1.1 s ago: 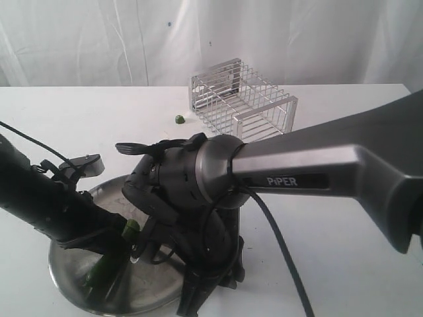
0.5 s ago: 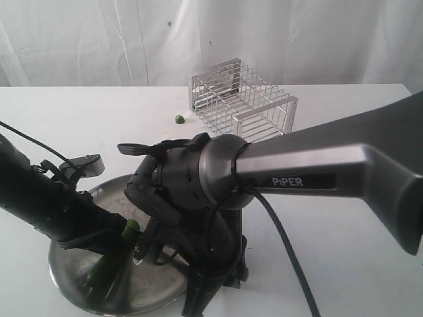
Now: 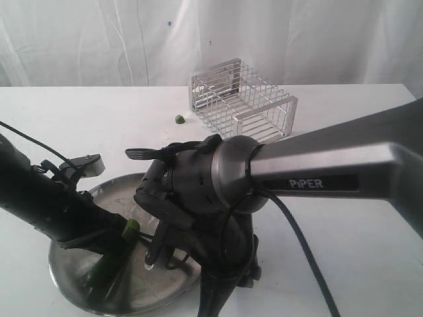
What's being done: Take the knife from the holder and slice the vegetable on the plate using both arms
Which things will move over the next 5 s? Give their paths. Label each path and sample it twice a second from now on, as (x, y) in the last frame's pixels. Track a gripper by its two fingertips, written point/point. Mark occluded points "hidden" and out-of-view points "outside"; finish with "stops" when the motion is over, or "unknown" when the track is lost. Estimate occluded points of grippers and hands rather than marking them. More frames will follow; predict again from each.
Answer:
black knife: (195, 254) (186, 248) (178, 244) (182, 233) (195, 221) (202, 213) (186, 219) (169, 226) (163, 234) (159, 238) (159, 240)
cucumber slice: (133, 225) (130, 225) hidden hidden hidden (133, 211) (133, 211) (133, 211) hidden hidden (133, 209)
robot's left gripper: (111, 250)/(128, 251) (111, 250)/(128, 251) (111, 250)/(128, 251) (111, 251)/(128, 251) (111, 251)/(128, 251) (103, 231)/(129, 233) (80, 198)/(111, 199) (73, 193)/(104, 192) (74, 199)/(105, 198) (70, 170)/(85, 170) (36, 153)/(38, 154)
robot's right gripper: (246, 291)/(249, 277) (240, 280)/(243, 266) (234, 280)/(237, 267) (240, 244)/(242, 232) (246, 243)/(250, 231) (252, 246)/(257, 234) (232, 267)/(240, 256) (201, 267)/(209, 258) (188, 272)/(204, 254) (167, 237)/(191, 218) (189, 170)/(189, 170)

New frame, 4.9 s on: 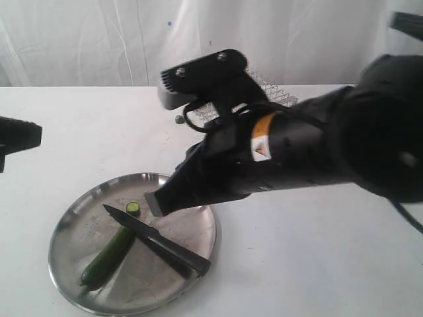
robot's left gripper: (37, 135)/(39, 136) (43, 200)/(45, 201) (45, 209)/(48, 210) (45, 209)/(48, 210) (45, 209)/(48, 210) (45, 209)/(48, 210) (45, 209)/(48, 210) outside outside outside outside
robot's right gripper: (182, 178)/(182, 178) (239, 110)/(239, 109) (275, 76)/(275, 76) (374, 98)/(374, 98) outside outside stops

